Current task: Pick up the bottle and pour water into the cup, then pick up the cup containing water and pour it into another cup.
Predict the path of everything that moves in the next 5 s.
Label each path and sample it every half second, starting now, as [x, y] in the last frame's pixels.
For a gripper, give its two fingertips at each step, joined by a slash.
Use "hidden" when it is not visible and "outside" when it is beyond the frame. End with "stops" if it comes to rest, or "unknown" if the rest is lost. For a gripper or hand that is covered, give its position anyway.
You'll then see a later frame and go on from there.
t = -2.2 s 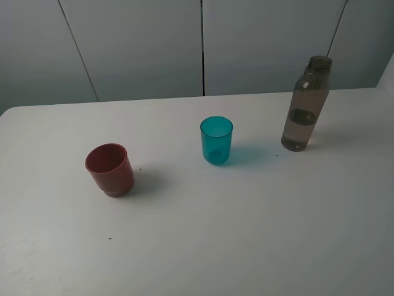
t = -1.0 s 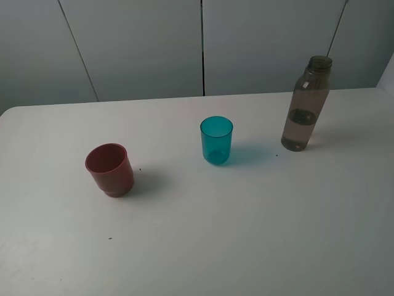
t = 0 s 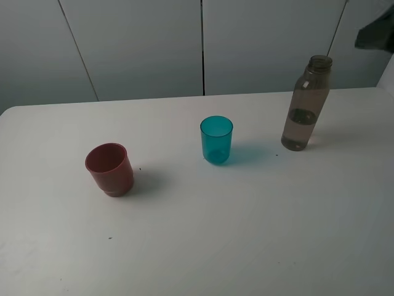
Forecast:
smoky transparent bottle: [307, 104] [307, 104] [307, 104] [307, 104] [307, 104] [307, 104] [307, 104] [305, 103] [304, 102] [305, 97] [312, 88]
black robot gripper: [356, 43]/[393, 14] [334, 73]/[370, 58] [313, 97]/[347, 95] [297, 96]/[332, 97] [290, 101]/[327, 100] [286, 103]/[324, 101] [280, 101]/[319, 97] [281, 99]/[314, 96] [282, 98]/[312, 96] [283, 96]/[312, 91] [288, 94]/[314, 78]

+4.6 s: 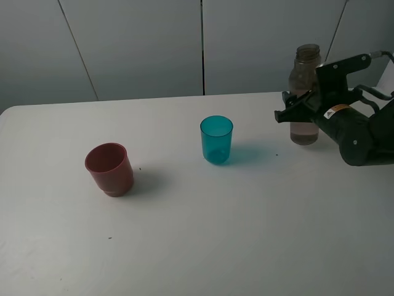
smoky transparent bottle: [305, 96] [314, 86] [291, 93] [276, 110] [275, 107] [275, 104] [273, 93] [273, 87] [275, 84] [275, 82] [274, 80]
black robot gripper: [284, 95]/[312, 89] [289, 93]/[314, 76] [268, 104]/[289, 82] [261, 122]/[274, 94] [264, 125]/[271, 92] [267, 127]/[268, 90] [266, 119]/[262, 80] [266, 115]/[261, 74] [267, 113]/[261, 71] [268, 112]/[261, 70] [267, 110]/[259, 68]

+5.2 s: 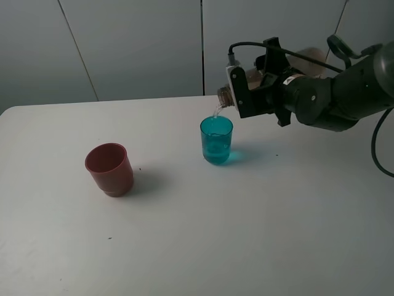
smoky transparent bottle: [273, 78] [272, 77] [275, 71] [275, 72] [273, 71] [271, 72] [270, 82] [273, 92] [290, 81] [301, 83] [315, 92]
black robot gripper: [267, 108]/[258, 67] [266, 107]/[256, 66] [270, 102]/[259, 60] [271, 102]/[258, 61] [270, 102]/[255, 61] [269, 102]/[253, 62] [263, 111]/[254, 68] [255, 107]/[267, 74] [265, 88]/[295, 73] [278, 83]/[310, 78] [292, 90]/[324, 86]

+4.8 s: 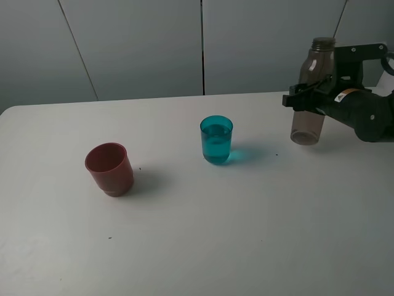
smoky transparent bottle: [314, 92] [318, 94] [319, 96] [323, 99] [326, 100] stops
black robot gripper: [291, 89]/[323, 86] [295, 92]/[326, 87] [296, 92]/[327, 88] [295, 92]/[332, 88] [303, 66]/[344, 63] [328, 24]/[364, 20] [340, 12]/[377, 3] [294, 65]/[335, 47] [237, 129]/[283, 101] [216, 146]/[254, 120] [222, 153]/[258, 130]

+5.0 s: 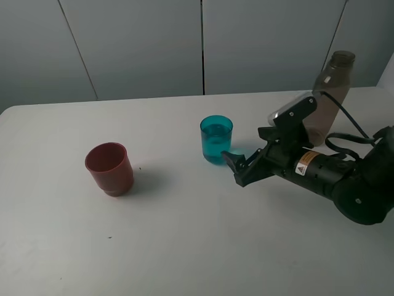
teal transparent cup: [217, 140] [217, 140] [217, 140] [217, 140] [217, 140] [216, 140] [214, 139] [212, 138] [208, 131] [195, 128] [177, 128]
black robot gripper: [222, 153]/[258, 130] [214, 155]/[248, 132] [207, 155]/[240, 133] [200, 151]/[233, 130] [193, 147]/[226, 128] [191, 148]/[222, 129] [195, 146]/[219, 131] [193, 148]/[218, 131] [191, 146]/[215, 125] [181, 147]/[203, 122] [166, 150]/[187, 122]

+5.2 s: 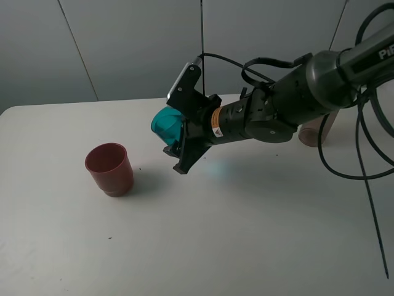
teal transparent cup: [174, 128] [156, 128] [147, 132] [142, 130] [137, 129] [138, 133] [139, 137] [143, 138] [147, 139] [149, 139] [146, 138]
black robot gripper: [164, 150]/[183, 121] [148, 150]/[166, 120] [140, 154]/[157, 123] [135, 152]/[152, 121] [130, 150]/[148, 119] [129, 153]/[146, 121] [130, 155]/[145, 122] [133, 156]/[147, 122] [137, 157]/[149, 122] [139, 157]/[150, 122] [135, 156]/[145, 120]

